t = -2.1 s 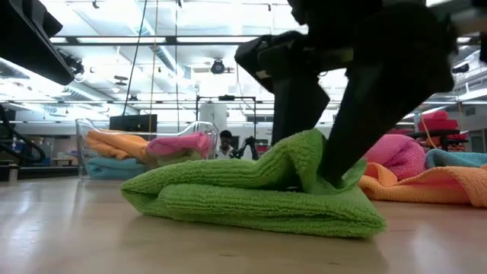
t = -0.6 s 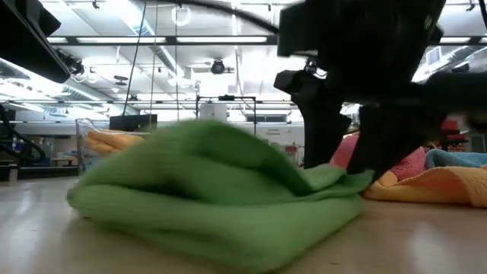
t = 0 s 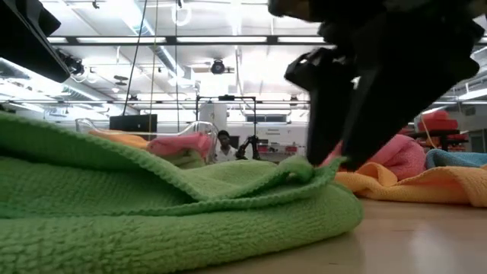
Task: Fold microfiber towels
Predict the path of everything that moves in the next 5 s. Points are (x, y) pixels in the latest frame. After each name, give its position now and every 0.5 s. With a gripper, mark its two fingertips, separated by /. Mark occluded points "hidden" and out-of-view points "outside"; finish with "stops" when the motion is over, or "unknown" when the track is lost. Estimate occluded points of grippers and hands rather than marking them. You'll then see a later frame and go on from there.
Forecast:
green microfiber towel: (146, 209) (146, 209) (146, 209) (146, 209) (147, 205) (151, 194) (168, 202) (173, 211) stops
robot's left gripper: (67, 78)/(65, 77) (66, 80)/(64, 80) (65, 78)/(64, 77) (66, 78)/(64, 77) (66, 78)/(63, 77) (66, 78)/(64, 77) (65, 78)/(64, 77) (67, 76)/(63, 74) (96, 24)/(62, 12) (91, 78)/(14, 76) (108, 115)/(3, 152)
robot's right gripper: (338, 167)/(308, 162) (295, 115)/(265, 114) (332, 172)/(251, 138) (313, 200)/(266, 169) (283, 182)/(276, 178) (286, 108)/(281, 106) (337, 127)/(330, 125) (370, 127)/(324, 121) (373, 134)/(330, 133) (356, 146)/(325, 139) (314, 146)/(292, 138)

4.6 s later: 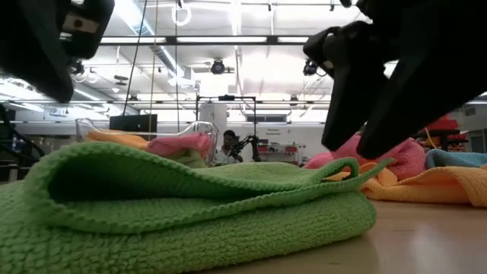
green microfiber towel: (174, 212) (174, 212) (174, 212) (169, 210) (146, 201) (133, 210) (135, 220) (154, 210) (183, 191) (195, 184) (195, 184)
robot's left gripper: (73, 91)/outside (117, 113)/(18, 150) (112, 145)/(31, 181) (100, 169)/(73, 182) (37, 63)/(31, 63) (32, 151)/outside (146, 124)/(62, 114) (216, 197)/(208, 202) (210, 159)/(213, 162) (183, 118)/(173, 124) (194, 115)/(171, 124)
robot's right gripper: (355, 159)/(323, 149) (319, 149)/(296, 140) (396, 159)/(354, 155) (392, 158)/(352, 154) (386, 157)/(348, 152) (383, 154)/(345, 150) (375, 149)/(339, 146) (374, 148)/(338, 144) (368, 148)/(334, 143) (250, 109)/(242, 100) (239, 134)/(236, 121)

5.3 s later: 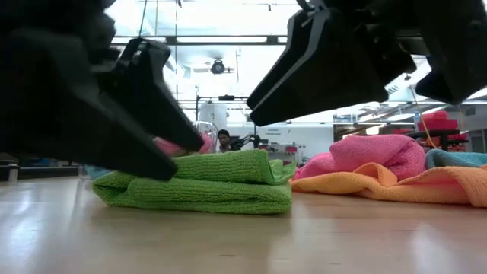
green microfiber towel: (195, 184) (195, 187) (195, 189) (174, 192) (161, 193) (163, 193) (161, 194) (139, 190) (154, 164) (188, 164) (206, 169)
robot's left gripper: (201, 143)/(176, 167) (203, 171)/(182, 203) (192, 203)/(191, 204) (146, 196)/(138, 199) (170, 181)/(116, 216) (167, 202)/(142, 227) (150, 219)/(147, 222) (107, 188)/(103, 189) (143, 151)/(139, 151) (187, 154)/(183, 154) (226, 156)/(222, 157)
robot's right gripper: (251, 123)/(248, 108) (252, 123)/(249, 108) (227, 139)/(228, 126) (207, 136)/(208, 129) (214, 143)/(215, 134) (214, 143)/(215, 134) (214, 142)/(215, 134) (199, 126)/(205, 122) (198, 134)/(206, 127) (262, 209)/(260, 192) (272, 218)/(268, 201)

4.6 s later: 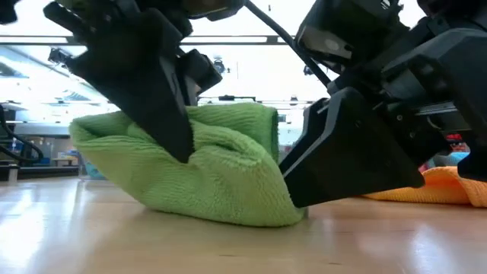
green microfiber towel: (196, 166) (209, 170) (222, 174) (235, 176) (245, 170) (243, 179) (240, 181) (242, 181) (249, 181) stops
robot's left gripper: (197, 155)/(193, 154) (230, 157)/(225, 158) (242, 154)/(234, 157) (254, 153)/(243, 163) (252, 152)/(243, 159) (264, 163)/(258, 169) (264, 172)/(259, 177) (266, 171)/(262, 175) (250, 119)/(245, 120) (165, 73)/(125, 83) (203, 126)/(156, 163)
robot's right gripper: (267, 213)/(264, 196) (272, 218)/(270, 203) (268, 216)/(269, 204) (264, 212)/(268, 203) (264, 160)/(276, 174) (303, 141)/(309, 161) (271, 118)/(280, 132) (262, 161)/(271, 162) (292, 204)/(304, 200) (295, 206)/(306, 202) (291, 205)/(303, 202)

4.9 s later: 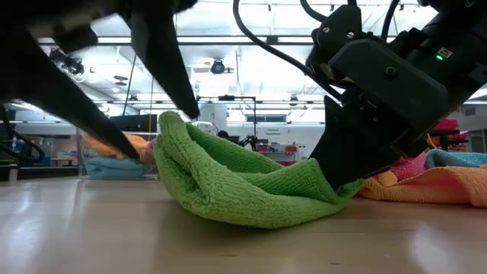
green microfiber towel: (246, 181) (248, 172) (251, 164) (265, 167) (269, 170) (281, 170) (292, 171) (293, 177) (294, 179) (295, 175) (294, 183)
robot's left gripper: (199, 114)/(146, 150) (202, 157)/(173, 183) (229, 128)/(225, 130) (248, 162)/(245, 163) (268, 159)/(259, 165) (278, 162)/(270, 170) (283, 159)/(279, 166) (277, 163)/(273, 169) (277, 148)/(273, 153) (257, 112)/(243, 121) (274, 169)/(267, 172)
robot's right gripper: (291, 205)/(303, 202) (290, 205)/(303, 202) (291, 206)/(303, 203) (292, 208)/(303, 204) (298, 204)/(305, 199) (323, 140)/(324, 145) (293, 70)/(295, 84) (320, 160)/(321, 155) (345, 197)/(346, 188) (346, 199)/(347, 190) (339, 196)/(341, 188)

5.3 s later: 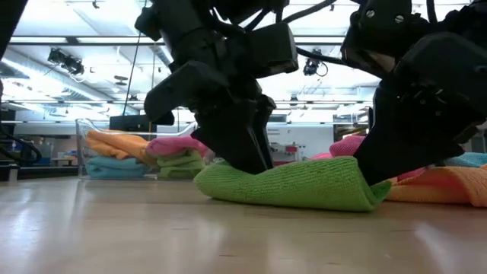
green microfiber towel: (293, 183) (291, 184) (291, 181) (291, 181) (289, 180) (288, 180) (288, 183) (267, 172) (232, 138) (210, 82) (191, 84)
robot's left gripper: (268, 183)/(262, 187) (230, 162)/(222, 165) (224, 125)/(208, 141) (241, 147)/(224, 155) (240, 109)/(237, 101) (258, 158)/(256, 137) (251, 192)/(247, 178) (245, 190)/(244, 188) (204, 128)/(202, 126) (189, 78)/(187, 76) (177, 77)/(178, 76)
robot's right gripper: (336, 194)/(339, 187) (338, 195)/(343, 189) (333, 192)/(339, 186) (335, 191)/(341, 185) (332, 188)/(338, 183) (331, 189)/(337, 183) (331, 189)/(336, 183) (332, 179)/(336, 174) (347, 102)/(349, 104) (346, 108)/(349, 109) (343, 106)/(346, 108)

